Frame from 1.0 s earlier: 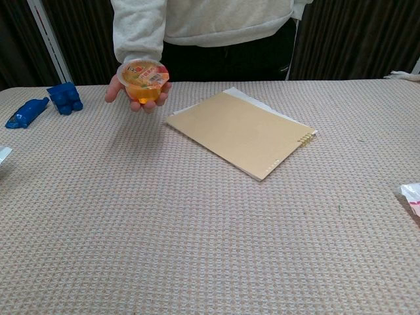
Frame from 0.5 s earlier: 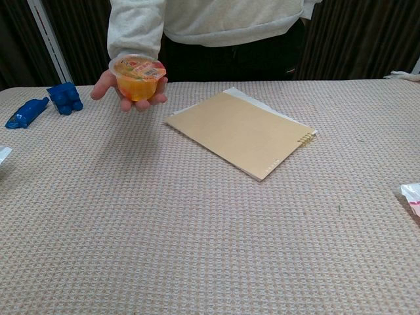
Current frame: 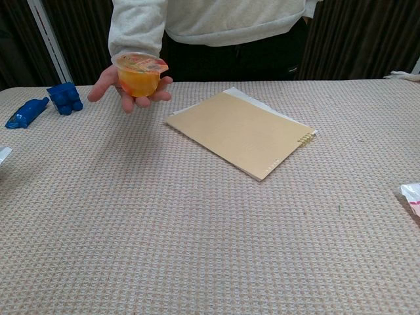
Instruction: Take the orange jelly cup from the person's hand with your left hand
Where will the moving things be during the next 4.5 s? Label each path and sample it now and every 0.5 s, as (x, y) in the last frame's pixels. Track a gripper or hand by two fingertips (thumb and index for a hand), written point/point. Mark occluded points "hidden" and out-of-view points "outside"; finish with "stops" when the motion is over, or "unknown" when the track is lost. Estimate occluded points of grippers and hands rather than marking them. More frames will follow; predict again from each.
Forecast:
orange jelly cup: (139, 74) (137, 77) (137, 73) (136, 75) (133, 81) (138, 63) (104, 76) (46, 146) (49, 198) (66, 209)
robot gripper: outside (83, 81)/(108, 38) (140, 72)/(152, 38) (146, 88)/(155, 58) (146, 95)/(153, 66) (158, 78)/(161, 45) (124, 95)/(134, 62) (62, 171)/(82, 141) (53, 225)/(85, 176) (53, 237)/(102, 160)
person's hand: (91, 99)/(128, 111) (91, 102)/(129, 114) (90, 101)/(136, 112) (89, 102)/(135, 114) (90, 106)/(132, 122) (90, 105)/(134, 119) (88, 100)/(131, 116) (91, 94)/(134, 111) (91, 90)/(134, 107) (91, 89)/(133, 105)

